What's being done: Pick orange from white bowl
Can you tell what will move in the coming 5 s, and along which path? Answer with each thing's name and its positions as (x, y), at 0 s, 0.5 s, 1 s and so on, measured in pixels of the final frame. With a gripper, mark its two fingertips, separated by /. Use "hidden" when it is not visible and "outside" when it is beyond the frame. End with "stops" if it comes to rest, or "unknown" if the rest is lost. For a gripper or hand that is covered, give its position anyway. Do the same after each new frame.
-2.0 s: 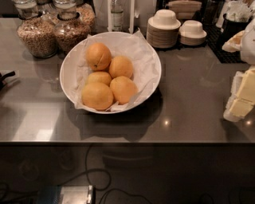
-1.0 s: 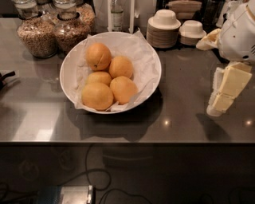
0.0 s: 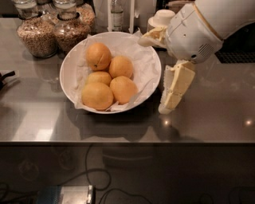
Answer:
robot gripper: (164, 111)/(140, 42) (135, 116)/(116, 52) (115, 112)/(102, 58) (104, 98)/(96, 52) (101, 88)/(95, 46) (102, 68)/(97, 22) (104, 51)/(99, 2) (105, 58)/(104, 13) (106, 69)/(109, 28) stops

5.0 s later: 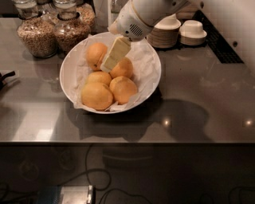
robot gripper: (105, 70)/(109, 30) (102, 66)/(106, 37) (98, 65)/(101, 40) (96, 65)/(101, 41) (95, 65)/(101, 42) (95, 66)/(100, 43) (94, 66)/(100, 43) (92, 73)/(101, 43) (92, 73)/(102, 44) (94, 69)/(103, 44) (96, 67)/(106, 41)

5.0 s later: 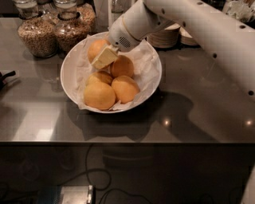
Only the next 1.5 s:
orange: (100, 53) (106, 35) (108, 31) (107, 34)
robot gripper: (96, 67)/(106, 41) (101, 53)/(109, 19) (107, 55)/(104, 9) (111, 64)/(94, 7)

